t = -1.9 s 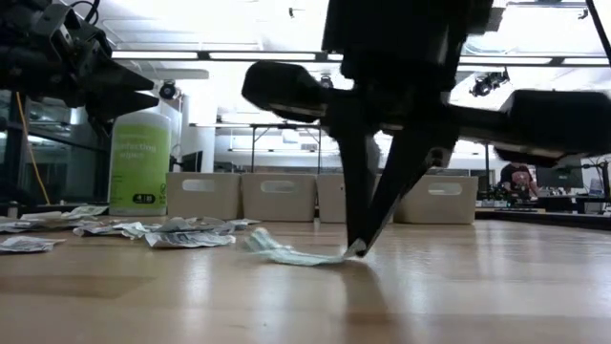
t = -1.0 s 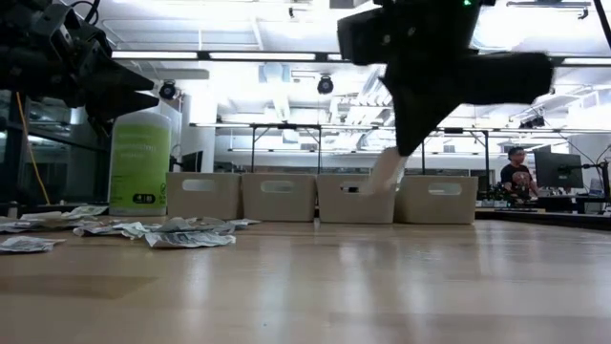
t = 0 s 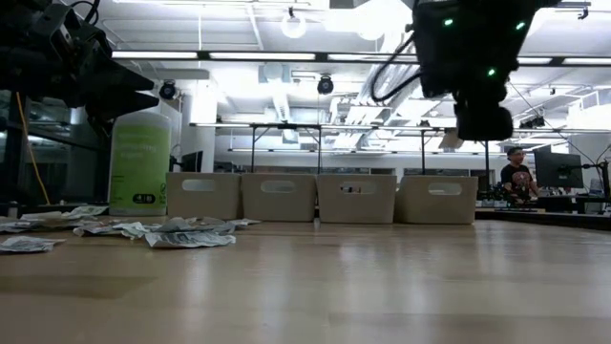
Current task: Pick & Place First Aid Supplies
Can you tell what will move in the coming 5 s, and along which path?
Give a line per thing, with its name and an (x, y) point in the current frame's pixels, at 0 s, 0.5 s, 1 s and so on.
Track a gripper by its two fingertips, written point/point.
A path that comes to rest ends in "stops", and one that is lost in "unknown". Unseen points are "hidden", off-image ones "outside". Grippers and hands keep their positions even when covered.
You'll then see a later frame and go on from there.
large white bandage packet: (453, 140) (438, 158) (427, 172) hidden hidden hidden hidden hidden hidden hidden hidden
robot's right gripper: (463, 134)/(463, 134) (440, 155)/(440, 155) (436, 164)/(436, 164) (434, 163)/(431, 157) (357, 110)/(355, 110) (322, 151)/(315, 149) (280, 165)/(275, 162) (241, 182)/(240, 181) (241, 191)/(236, 189) (243, 216)/(237, 209) (242, 216)/(235, 209)

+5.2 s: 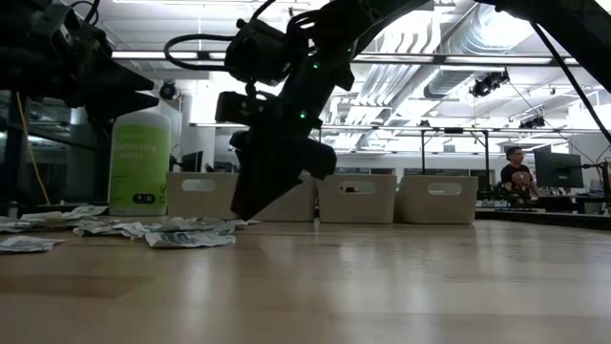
small white packet: (227, 224) (228, 222) (229, 221) (230, 220) (245, 206) (265, 192) (303, 174) (340, 159) (360, 166) (361, 168) hidden
white wipe packet: (210, 223) (212, 223) (214, 223) (216, 223) (235, 223) (251, 224) stops
robot's right gripper: (241, 216)/(234, 209) (237, 227)/(232, 221) (248, 242)/(246, 238) (248, 241)/(248, 241) (253, 216)/(253, 216) (264, 200)/(264, 200) (308, 175)/(308, 175) (349, 157)/(349, 157) (367, 164)/(367, 164) (368, 167)/(368, 167) (370, 164)/(366, 162)

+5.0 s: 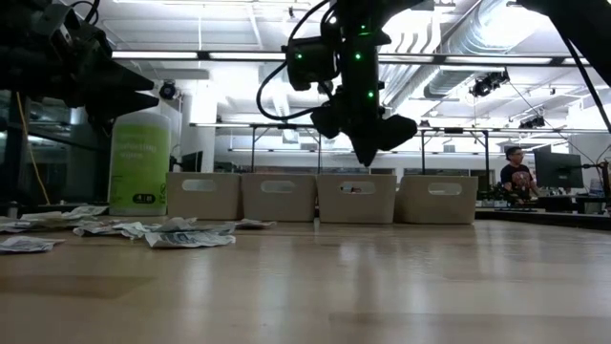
robot's right gripper: (370, 164)/(366, 162) (368, 163)/(362, 157) (310, 153)/(303, 149) (269, 173)/(262, 166) (259, 218)/(251, 203) (252, 230)/(244, 208) (254, 237)/(248, 215) (266, 239)/(262, 218) (277, 243)/(274, 228) (276, 245)/(274, 237) (276, 246)/(276, 245)

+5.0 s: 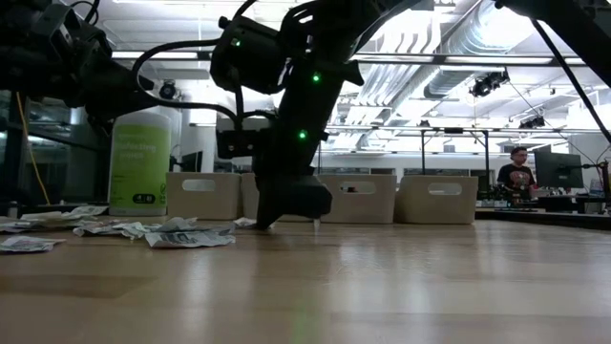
white wipe packet: (255, 224) (275, 226) (315, 184) (337, 165) (354, 151) (358, 162) hidden hidden hidden hidden hidden
robot's right gripper: (276, 246)/(276, 245) (281, 222)/(281, 222) (316, 187)/(316, 187) (347, 134)/(347, 134) (362, 144)/(362, 144) (368, 153)/(368, 153) (374, 156)/(369, 154) (371, 152)/(361, 143) (316, 154)/(308, 145) (256, 136)/(260, 134) (251, 164)/(252, 162)

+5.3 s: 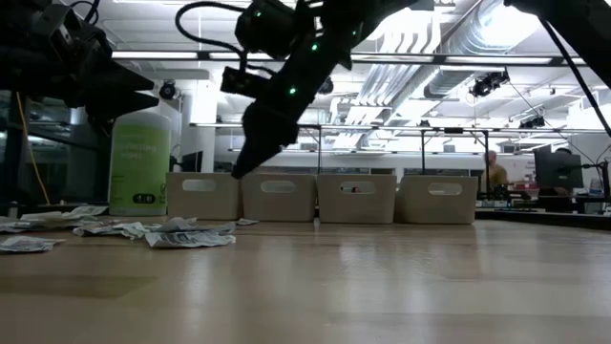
tiny white packet: (245, 222) (245, 222) (245, 222) (246, 222) (252, 222) (271, 225) (290, 227) (306, 216) (313, 159) (301, 158) (292, 159)
robot's right gripper: (236, 176)/(239, 171) (225, 198)/(230, 194) (236, 221)/(241, 216) (244, 229)/(248, 222) (255, 239)/(257, 233) (278, 256)/(279, 251) (299, 261)/(299, 259) (318, 230)/(318, 230) (311, 154)/(311, 154) (301, 158)/(301, 158) (287, 157)/(286, 157)

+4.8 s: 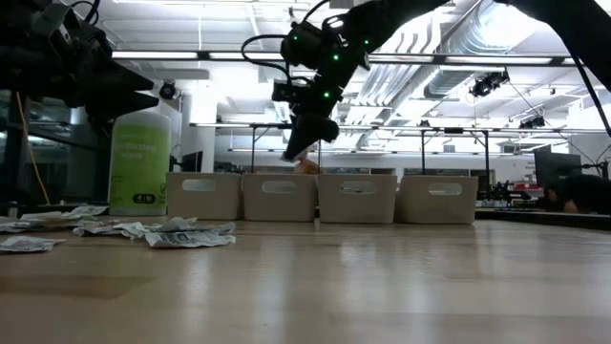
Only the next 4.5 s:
long white bandage packet: (164, 226) (164, 226) (164, 226) (164, 226) (164, 226) (164, 226) (164, 226) (176, 218) (205, 196) (235, 174)
robot's right gripper: (287, 156)/(287, 156) (288, 159)/(287, 158) (289, 158)/(290, 153) (275, 153)/(273, 145) (248, 143)/(239, 134) (231, 195)/(216, 182) (201, 220)/(187, 204) (186, 225)/(177, 212) (192, 218)/(192, 217) (226, 165)/(226, 165)

